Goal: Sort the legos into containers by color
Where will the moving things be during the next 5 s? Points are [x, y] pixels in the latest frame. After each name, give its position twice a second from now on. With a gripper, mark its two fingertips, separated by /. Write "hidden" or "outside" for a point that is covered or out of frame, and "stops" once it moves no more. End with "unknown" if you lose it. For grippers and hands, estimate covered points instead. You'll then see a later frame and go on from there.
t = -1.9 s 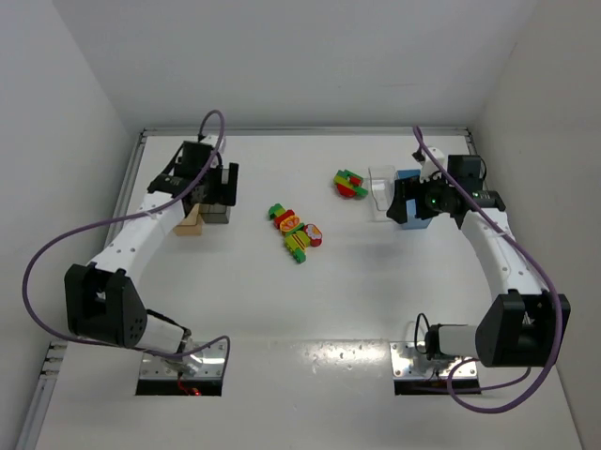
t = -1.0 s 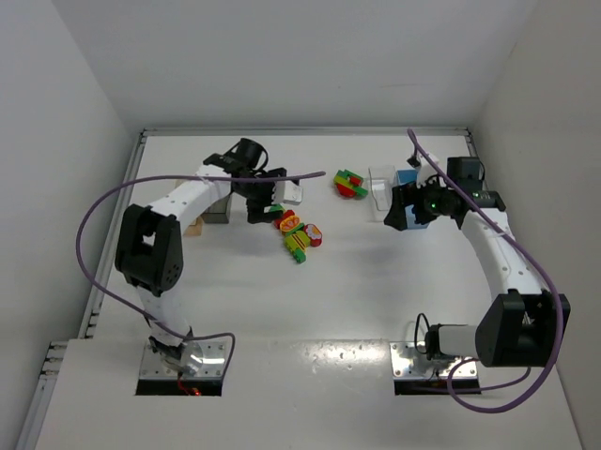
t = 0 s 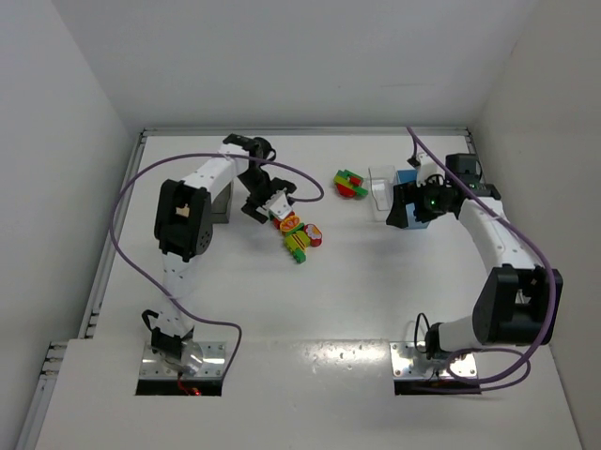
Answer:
red lego brick: [284, 217] [284, 217] [284, 218] [282, 228] [280, 230] [289, 222] [293, 221] [292, 226] [288, 238] [277, 239] [272, 240]
orange printed lego: [290, 223] [290, 223] [291, 224] [290, 231] [289, 228] [298, 217] [301, 215] [306, 214] [319, 212] [324, 215] [324, 216]
flat green lego: [295, 230] [295, 230] [296, 230] [297, 235] [298, 226] [307, 212] [309, 209] [312, 210] [328, 208] [334, 212] [334, 212]
lime and green lego stack with flower piece: [302, 242] [302, 242] [303, 242] [307, 247] [312, 252] stops
left gripper: [263, 221]/[285, 208] [265, 224]/[286, 208] [270, 224]/[286, 210] [274, 233]/[282, 222] [277, 237]/[277, 224] [287, 229]/[285, 217] [291, 228]/[288, 217] [291, 232]/[288, 220] [285, 244]/[285, 232] [273, 247]/[283, 240] [283, 241]/[288, 232]
right gripper: [387, 222]/[404, 228] [387, 222]/[404, 227] [387, 222]/[404, 226] [383, 221]/[400, 225] [356, 215]/[371, 219] [323, 215]/[334, 220] [309, 214]/[316, 220] [313, 212]/[318, 219] [328, 211]/[333, 218] [333, 215]/[338, 221] [334, 216]/[338, 222]

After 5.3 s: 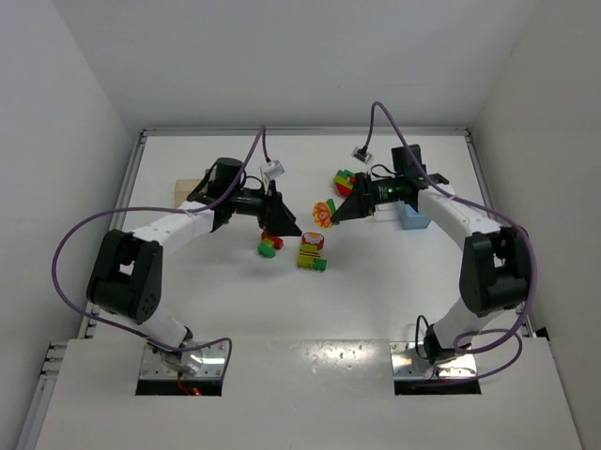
orange printed lego: [322, 215] [318, 215] [315, 214] [313, 218] [305, 221] [289, 200] [259, 195] [201, 198] [190, 213] hidden hidden
flat green lego: [332, 211] [328, 210] [325, 209] [334, 203] [355, 193] hidden [417, 207] [411, 211] stops
left gripper: [300, 234]/[295, 220] [307, 223]/[303, 211] [312, 216]/[309, 204] [311, 219]/[307, 209] [301, 223]/[300, 215] [284, 205]/[287, 198] [252, 200]/[258, 194] [190, 202]/[201, 201] [179, 203]/[199, 204] [220, 221]/[240, 220] [256, 241]/[272, 237]
right gripper: [332, 215]/[336, 221] [328, 214]/[332, 221] [326, 213]/[328, 220] [334, 207]/[337, 213] [370, 194]/[376, 199] [411, 197]/[421, 200] [407, 201]/[421, 199] [390, 191]/[406, 191] [385, 192]/[402, 193] [377, 196]/[393, 199] [374, 202]/[390, 206]

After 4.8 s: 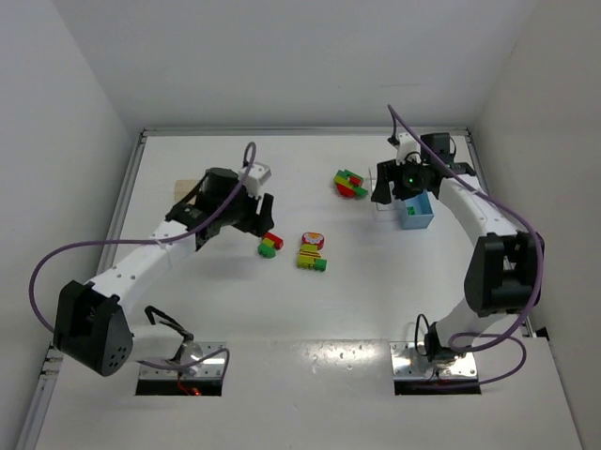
red lego brick: [272, 240] [272, 240] [272, 240] [272, 238] [273, 238] [273, 237] [276, 233] [279, 229] [291, 230] [305, 233] [308, 231]
left gripper: [252, 234]/[269, 232] [262, 252]/[276, 245] [264, 251]/[277, 249] [263, 243]/[275, 244] [263, 242]/[275, 243] [263, 242]/[275, 243] [265, 242]/[277, 240] [268, 243]/[278, 237] [279, 246]/[289, 237] [292, 249]/[301, 239] [293, 247]/[303, 237]
right gripper: [372, 200]/[388, 203] [377, 206]/[393, 211] [381, 209]/[397, 214] [380, 210]/[396, 216] [379, 210]/[396, 216] [378, 211]/[395, 216] [373, 212]/[390, 216] [368, 212]/[385, 216] [346, 212]/[360, 216] [320, 214]/[331, 219] [311, 220]/[321, 225]

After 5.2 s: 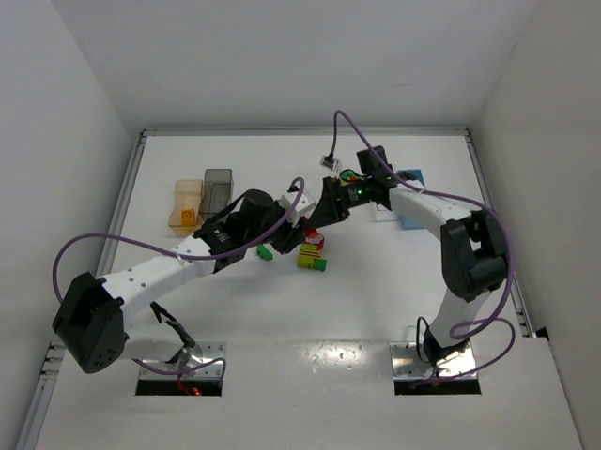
small lime lego: hidden [301, 235] [296, 226] hidden hidden hidden hidden [212, 202] hidden hidden [216, 205]
red lego brick: [309, 231] [315, 220] [339, 206] [369, 192] [382, 191] [382, 200] stops
left gripper: [294, 247]/[304, 236] [294, 245]/[303, 234] [289, 237]/[297, 226] [264, 198]/[273, 189] [241, 175]/[251, 168] [231, 181]/[241, 178] [222, 186]/[234, 185] [212, 187]/[232, 186] [216, 204]/[237, 202] [200, 217]/[217, 212] [152, 209]/[168, 202]
right gripper: [306, 223]/[316, 228] [312, 219]/[319, 224] [335, 207]/[343, 212] [367, 197]/[375, 202] [381, 196]/[392, 198] [380, 195]/[397, 194] [378, 188]/[397, 187] [378, 187]/[397, 187] [361, 200]/[380, 202] [318, 223]/[334, 226] [260, 246]/[276, 250]

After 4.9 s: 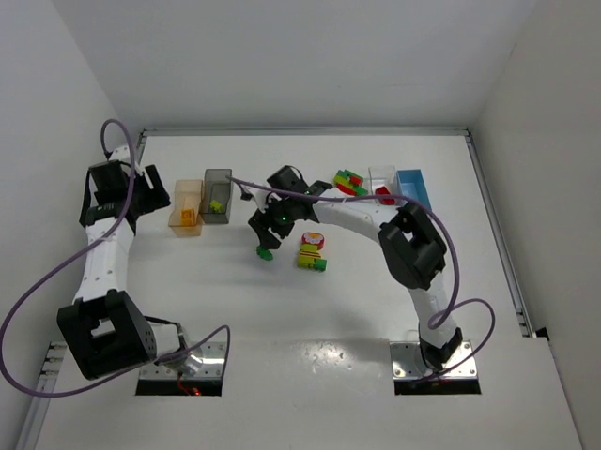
green rounded lego: [265, 252] [265, 252] [265, 252] hidden hidden hidden [418, 204] stops
left gripper: [152, 209]/[168, 202] [153, 211]/[169, 204] [156, 214]/[173, 208] [201, 213]/[219, 208] [251, 213]/[269, 208] [275, 211]/[291, 206] [299, 182]/[314, 176] [322, 175]/[338, 172] [337, 177]/[354, 174] [344, 171]/[361, 166] [338, 189]/[354, 189]
right gripper: [260, 245]/[277, 247] [260, 249]/[274, 255] [261, 251]/[272, 259] [320, 232]/[330, 239] [386, 210]/[395, 216] [410, 202]/[419, 207] [408, 202]/[425, 201] [413, 198]/[430, 198] [419, 198]/[436, 199] [421, 202]/[439, 202] [423, 201]/[442, 202]

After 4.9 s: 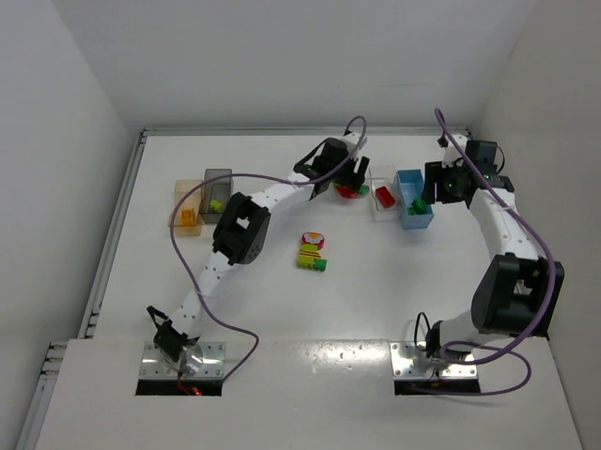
red, lime and green lego stack: [350, 185] [309, 205] [291, 214] [303, 205] [303, 204] [297, 203] [301, 206] [302, 206] [302, 206] [300, 202] [297, 193]
left gripper: [344, 188]/[360, 188] [302, 200]/[319, 203] [285, 208]/[302, 210] [293, 197]/[313, 195] [293, 198]/[314, 192] [285, 197]/[307, 193] [289, 201]/[310, 196] [289, 201]/[311, 196] [289, 201]/[311, 196] [287, 197]/[308, 190] [283, 190]/[303, 180]
right gripper: [424, 202]/[442, 202] [418, 200]/[438, 202] [402, 199]/[421, 203] [351, 216]/[374, 223] [329, 224]/[353, 235] [313, 222]/[329, 214] [295, 230]/[311, 211] [289, 234]/[306, 215] [286, 235]/[302, 217] [296, 220]/[311, 211] [311, 195]/[324, 203]

